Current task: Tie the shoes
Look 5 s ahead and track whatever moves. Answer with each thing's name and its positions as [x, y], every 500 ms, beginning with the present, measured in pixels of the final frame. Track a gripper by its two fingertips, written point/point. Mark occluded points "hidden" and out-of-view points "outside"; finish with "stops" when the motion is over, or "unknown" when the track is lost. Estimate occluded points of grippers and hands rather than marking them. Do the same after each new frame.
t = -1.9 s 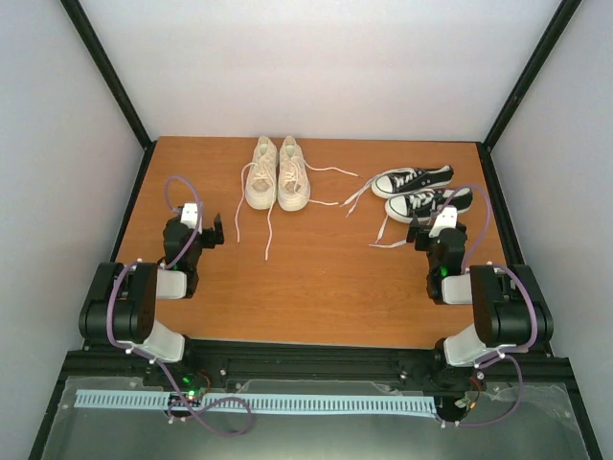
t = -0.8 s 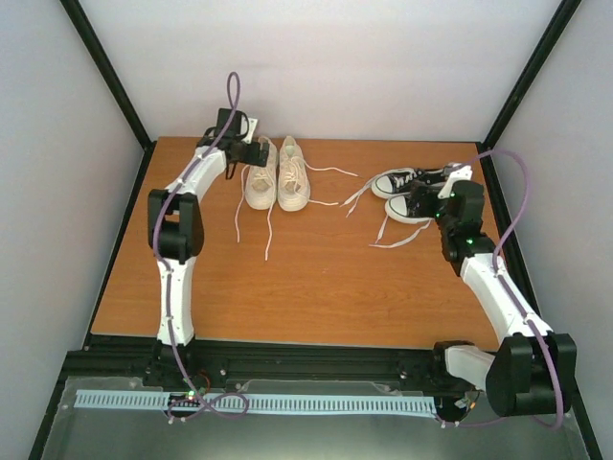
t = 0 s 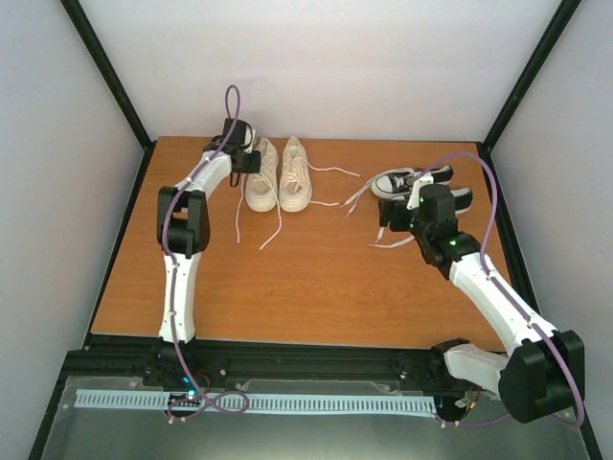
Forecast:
cream lace-up sneaker: [262, 176] [251, 210] [266, 231] [264, 226] [255, 228] [270, 244] [292, 263] [303, 271] stops
robot's left gripper: [253, 165]/[254, 165] [241, 188]/[241, 188] [263, 214]/[263, 214] [259, 208]/[259, 208] [245, 211]/[246, 210] [256, 222]/[256, 222] [293, 253]/[294, 253] [282, 229]/[304, 245] [232, 239]/[247, 265] [249, 265]/[249, 266] [277, 289]/[277, 289]
robot's right gripper: [379, 202]/[411, 201] [357, 213]/[386, 206] [327, 239]/[353, 225] [289, 277]/[314, 261] [276, 260]/[288, 253] [323, 256]/[324, 256] [375, 231]/[376, 231] [371, 223]/[371, 223] [346, 244]/[347, 244] [332, 259]/[332, 259] [327, 251]/[327, 251]

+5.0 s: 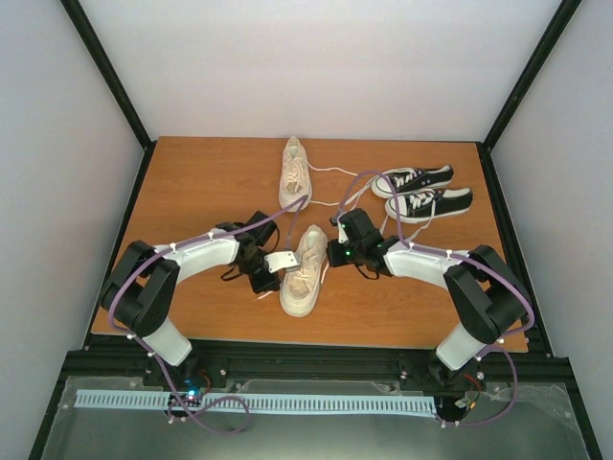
robot's left gripper: [278, 289]/[278, 289] [286, 288]/[286, 288] [250, 245]/[250, 245] [263, 268]/[263, 268] [264, 276]/[264, 276] [273, 239]/[273, 239] [264, 228]/[264, 228] [261, 232]/[261, 232] [269, 208]/[274, 216] [256, 215]/[269, 227] [263, 237]/[279, 248]
robot's right gripper: [327, 251]/[327, 251] [330, 248]/[331, 248] [344, 243]/[344, 242] [307, 216]/[307, 216] [259, 222]/[277, 222] [299, 228]/[315, 213] [279, 233]/[286, 216] [291, 245]/[300, 232] [298, 248]/[306, 241] [300, 261]/[306, 255] [306, 261]/[309, 258]

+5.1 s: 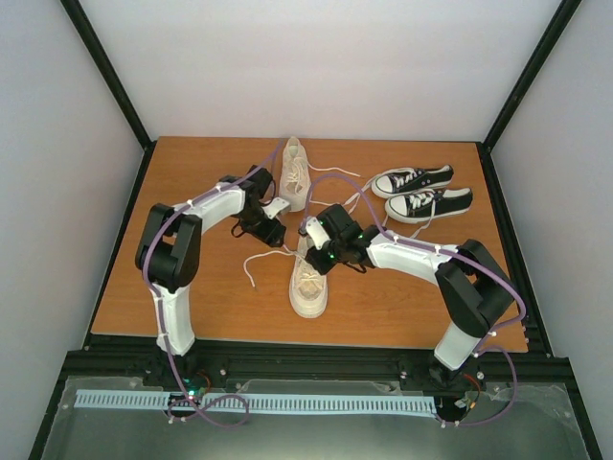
robot's left gripper: [265, 236]/[282, 246] [268, 232]/[280, 239] [275, 232]/[277, 233] [273, 229]/[287, 236] [280, 230]/[282, 232] [288, 228]/[288, 228] [302, 222]/[302, 222] [306, 232]/[306, 232] [303, 240]/[303, 240] stops
robot's right gripper: [306, 260]/[309, 258] [305, 261]/[309, 257] [308, 259]/[311, 256] [305, 259]/[310, 253] [306, 261]/[310, 256] [311, 256]/[311, 255] [317, 257]/[317, 257] [314, 251]/[317, 248] [308, 256]/[314, 248] [311, 256]/[314, 253] [313, 257]/[315, 255]

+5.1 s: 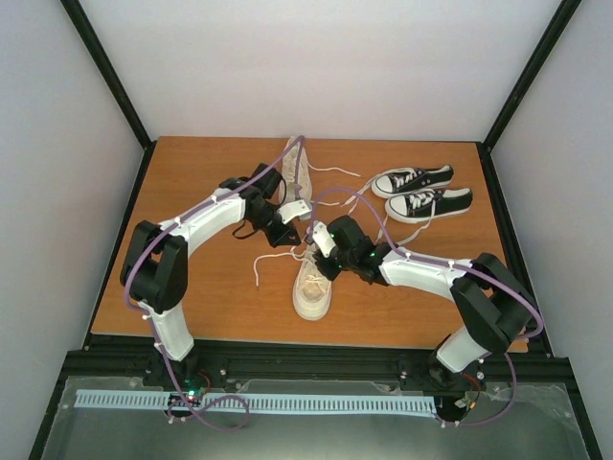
robot's left gripper: [299, 243]/[299, 243] [297, 241]/[297, 242] [304, 244]/[304, 244] [311, 245]/[312, 248] [312, 246]/[312, 257] [296, 227]/[305, 246] [287, 238]/[298, 252] [293, 241]/[301, 257] [295, 252]/[298, 258] [301, 237]/[301, 238] [304, 229]/[304, 229]
robot's right gripper: [314, 256]/[315, 255] [315, 250]/[315, 249] [322, 251]/[322, 251] [322, 249]/[322, 249] [324, 250]/[324, 249] [324, 249]/[325, 249] [324, 249]/[324, 249] [324, 249]/[324, 249] [324, 249]/[324, 249] [326, 250]/[327, 249] [327, 247]/[335, 240]

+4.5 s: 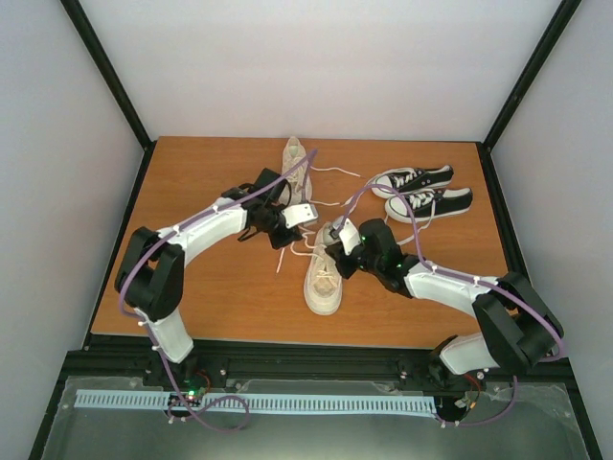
robot's left gripper: [301, 238]/[301, 239] [304, 229]/[304, 230] [303, 226]/[303, 226] [303, 225]/[303, 226] [304, 225]/[304, 226] [306, 226]/[306, 226] [308, 228]/[308, 229] [304, 226]/[304, 226] [302, 235]/[305, 244] [283, 246]/[289, 269] [296, 262]/[302, 286]
robot's right gripper: [326, 250]/[327, 249] [328, 247]/[335, 241] [315, 250]/[324, 240] [315, 246]/[320, 243] [316, 232]/[323, 228] [312, 227]/[320, 223] [314, 223]/[315, 222] [315, 241]/[316, 240] [322, 265]/[323, 265] [333, 269]/[333, 269] [333, 268]/[333, 268]

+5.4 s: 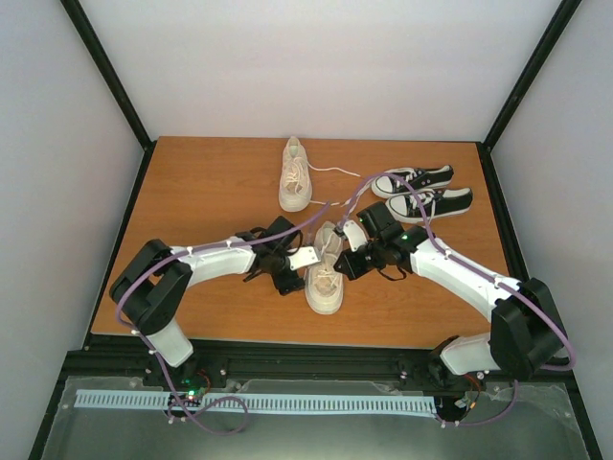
robot's left gripper: [294, 264]/[303, 288] [306, 278]/[308, 282] [282, 263]/[282, 263] [249, 229]/[249, 229] [213, 243]/[213, 243] [201, 240]/[201, 240] [219, 236]/[219, 236] [293, 277]/[293, 277] [303, 286]/[303, 286] [285, 215]/[285, 215] [286, 202]/[287, 202]
robot's right gripper: [336, 268]/[336, 268] [337, 268]/[338, 267] [349, 266]/[349, 266] [359, 258]/[360, 258] [392, 263]/[393, 263] [414, 266]/[415, 267] [396, 267]/[396, 267] [345, 277]/[346, 277] [341, 277]/[342, 277] [348, 251]/[380, 249] [306, 246]/[318, 230]

